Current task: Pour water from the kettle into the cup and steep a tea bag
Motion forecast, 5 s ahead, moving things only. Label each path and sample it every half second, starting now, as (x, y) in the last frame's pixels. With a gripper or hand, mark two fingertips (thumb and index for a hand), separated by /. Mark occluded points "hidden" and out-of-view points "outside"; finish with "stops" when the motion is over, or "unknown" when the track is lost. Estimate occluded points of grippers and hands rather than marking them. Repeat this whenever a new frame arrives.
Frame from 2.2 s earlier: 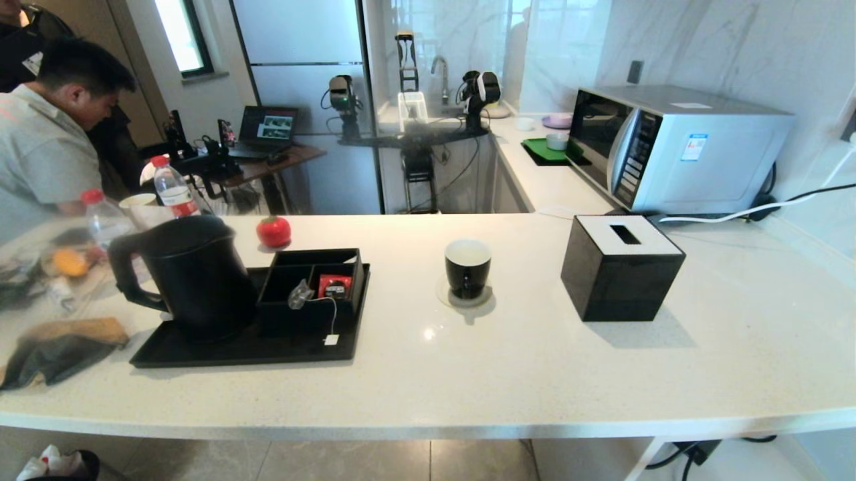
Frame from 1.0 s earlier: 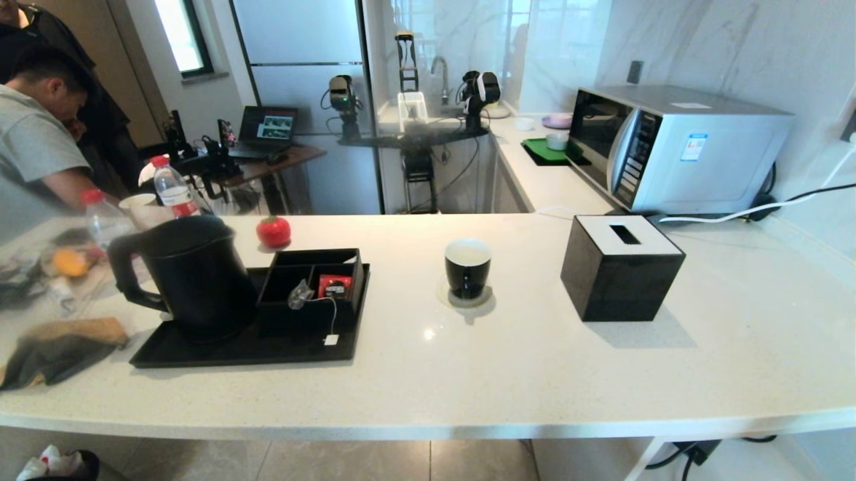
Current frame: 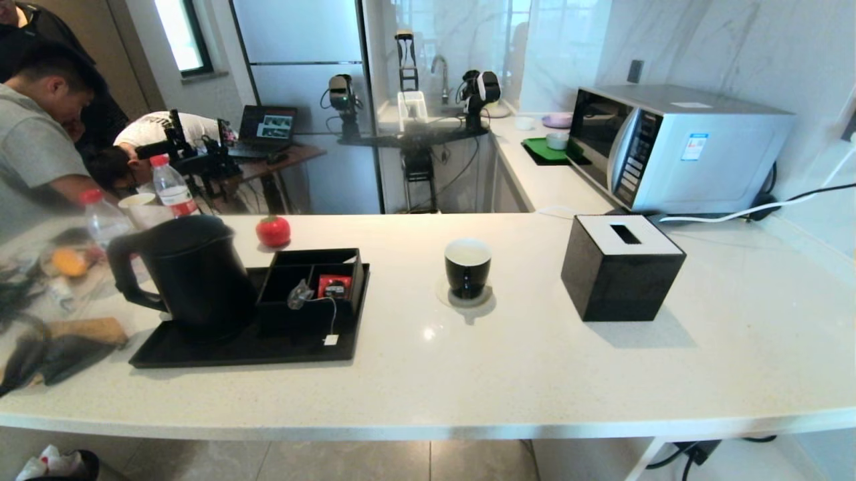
robot's left gripper: outside (45, 324)/(47, 323) (49, 306)/(95, 301) (58, 288)/(120, 285) (63, 278)/(129, 276) (72, 272)/(138, 271) (69, 273)/(136, 272) (88, 268)/(151, 270) (89, 260)/(152, 263) (106, 251)/(164, 258) (116, 244)/(172, 253)

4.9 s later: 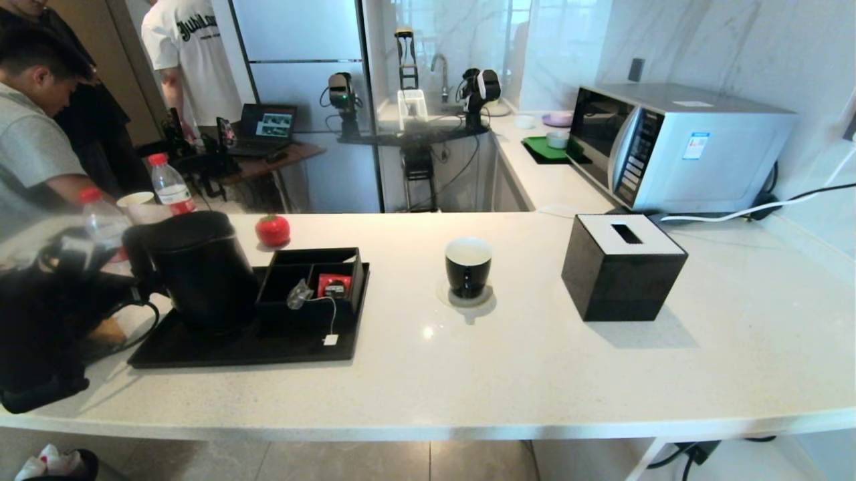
robot's left gripper: (115, 245)/(171, 253) (115, 242)/(171, 251) (113, 242)/(170, 251) (112, 240)/(169, 250) (111, 239)/(169, 248) (108, 236)/(165, 246) (105, 233)/(161, 245) (101, 232)/(158, 244) (107, 225)/(163, 238) (110, 214)/(166, 228) (107, 210)/(164, 224)

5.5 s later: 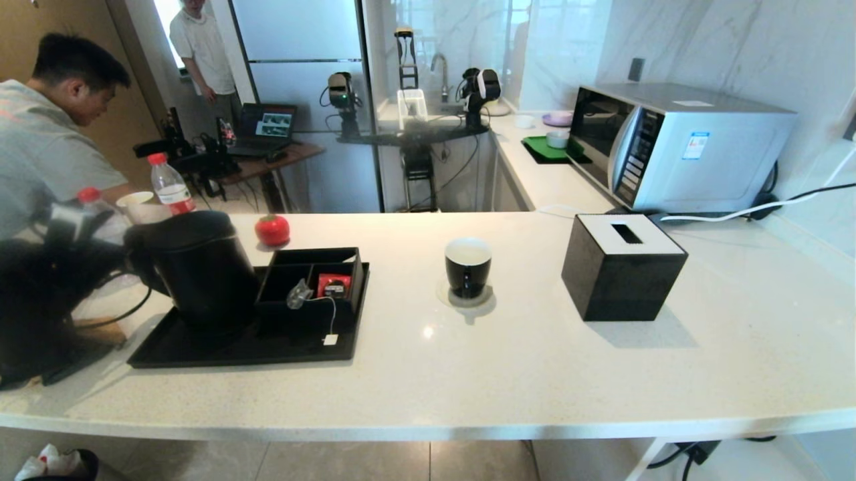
robot's left gripper: (109, 206)/(166, 221) (112, 205)/(169, 220) (114, 206)/(171, 221) (117, 208)/(173, 223) (119, 209)/(174, 224) (120, 208)/(175, 224) (123, 210)/(172, 223) (143, 219)/(156, 223) (148, 220)/(160, 223) (158, 220)/(170, 223) (152, 215)/(165, 218)

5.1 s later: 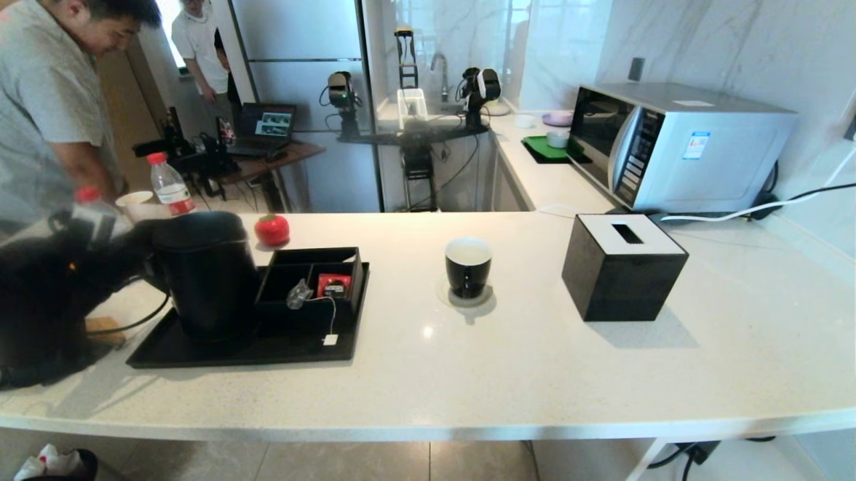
black electric kettle: (202, 274) (183, 265) (164, 256) (147, 254) (146, 247) (138, 238) (130, 239) (129, 243) (152, 239) (184, 245) (224, 254)
hand of man in grey shirt on the right: outside outside outside (151, 171)/(150, 183) (150, 164)/(147, 176) (140, 161)/(140, 173) (131, 159)/(132, 171) (146, 150)/(152, 161) (175, 76)/(190, 88) (159, 59)/(173, 68) (159, 65)/(172, 73)
robot's left gripper: (152, 214)/(165, 218) (138, 202)/(152, 205) (98, 196)/(113, 198) (73, 193)/(89, 196) (72, 181)/(89, 183) (60, 167)/(78, 170) (50, 163)/(68, 166) (48, 164)/(66, 167) (77, 157)/(95, 160) (116, 158)/(132, 163) (160, 163)/(175, 169)

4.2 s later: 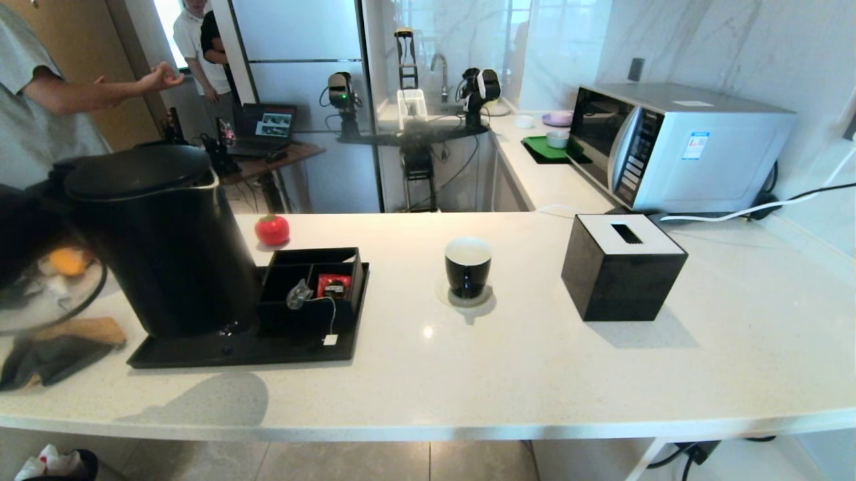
black electric kettle: (160, 240) (199, 248) (241, 258) (288, 245) (327, 236) (349, 237) (363, 241) (372, 246) (376, 249) stops
hand of man in grey shirt on the right: (165, 64)/(183, 77) (157, 57)/(168, 64) (160, 71)/(175, 79) (134, 107)/(146, 119) (117, 149)/(123, 165) (127, 182)/(127, 198) (206, 153)/(211, 168) (244, 145)/(244, 161) (245, 164)/(240, 181) (252, 194)/(247, 212) (294, 180)/(287, 200)
robot's left gripper: (90, 155)/(108, 159) (136, 155)/(152, 160) (180, 169)/(195, 175) (234, 172)/(249, 177) (268, 151)/(282, 156) (294, 159)/(309, 165) (302, 165)/(317, 170) (319, 171)/(334, 177) (315, 179)/(329, 185) (322, 179)/(336, 184) (323, 181)/(338, 188)

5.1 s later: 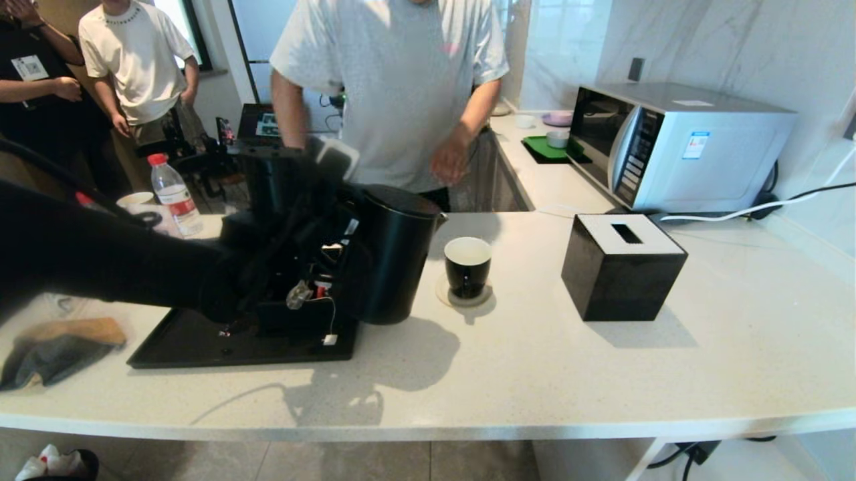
black electric kettle: (381, 253) (386, 255) (388, 254) (389, 253) (390, 251) (392, 249) stops
hand of man in grey shirt on the right: (308, 174)/(300, 194) (343, 174)/(331, 192) outside outside outside outside outside outside outside outside outside
robot's left gripper: (324, 183)/(338, 190) (329, 185)/(343, 192) (334, 183)/(347, 191) (338, 180)/(351, 188) (342, 179)/(354, 187) (350, 178)/(363, 186) stops

